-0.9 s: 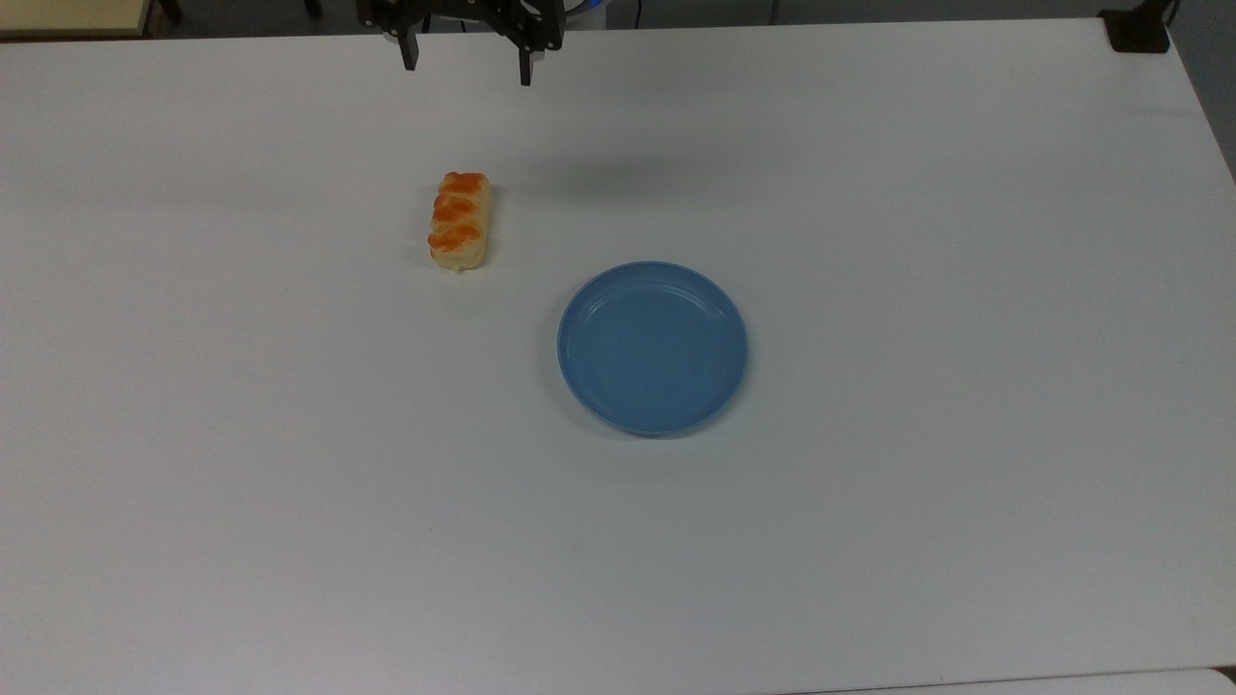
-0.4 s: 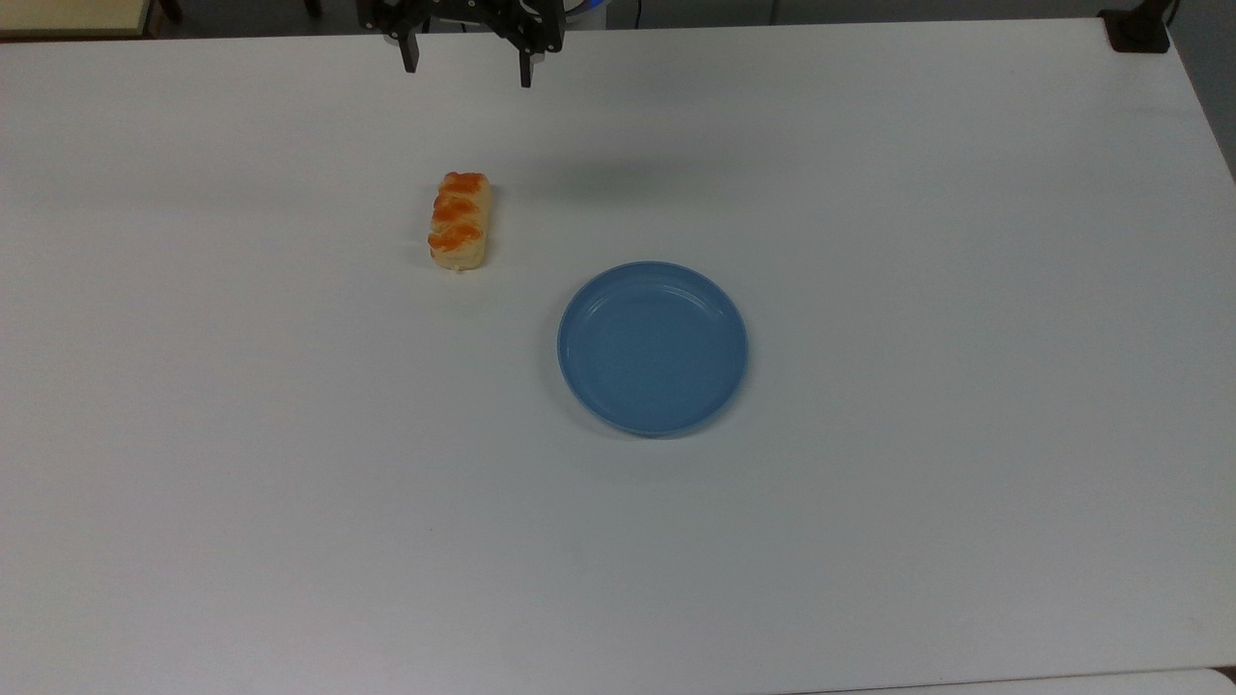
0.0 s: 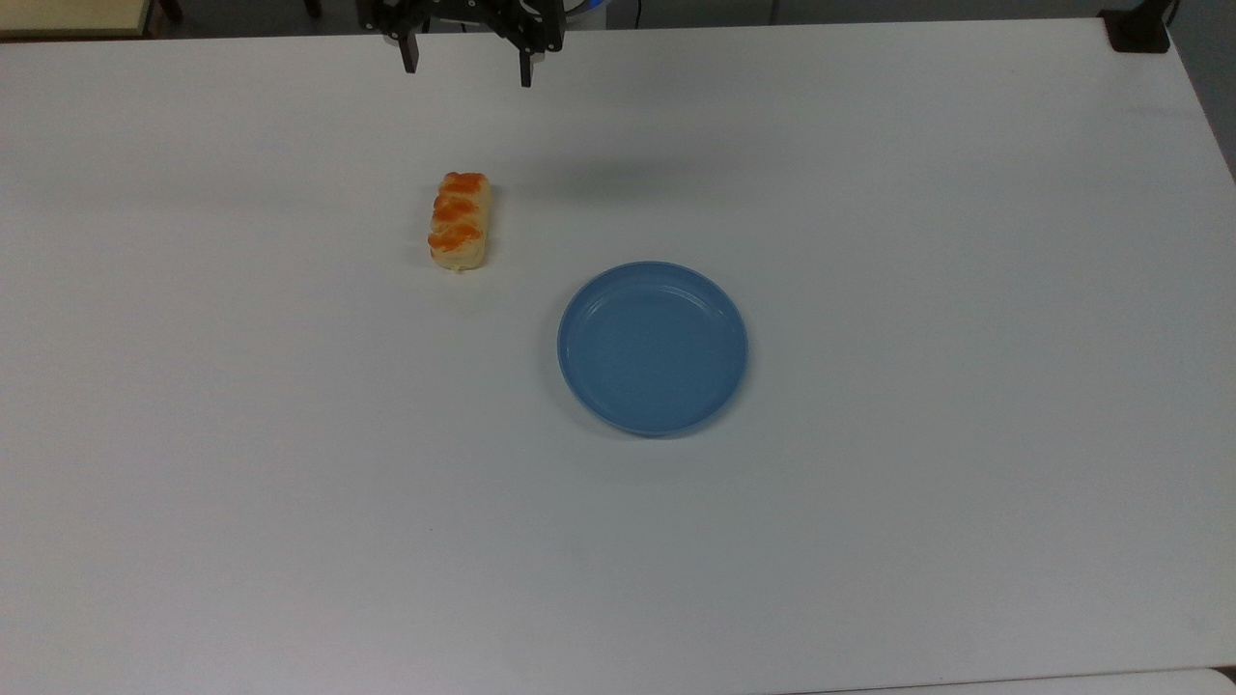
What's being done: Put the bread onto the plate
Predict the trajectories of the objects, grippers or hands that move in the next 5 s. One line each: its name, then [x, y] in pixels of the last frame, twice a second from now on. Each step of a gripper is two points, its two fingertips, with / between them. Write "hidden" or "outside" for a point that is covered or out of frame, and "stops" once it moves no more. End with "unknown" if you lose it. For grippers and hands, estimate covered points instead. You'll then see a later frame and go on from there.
golden bread roll: [460, 220] [460, 220] [460, 220] [460, 220] [460, 220] [460, 221] [497, 233] [599, 282] [625, 340] stops
gripper: [417, 66]/[521, 79] [417, 66]/[521, 79] [416, 70]/[519, 82] [403, 153]/[495, 165] [407, 197]/[489, 205] [436, 218]/[479, 221] [479, 232]/[492, 233] [585, 274]/[599, 274] [613, 333]/[652, 330] [583, 295]/[676, 293] [426, 89]/[534, 104]

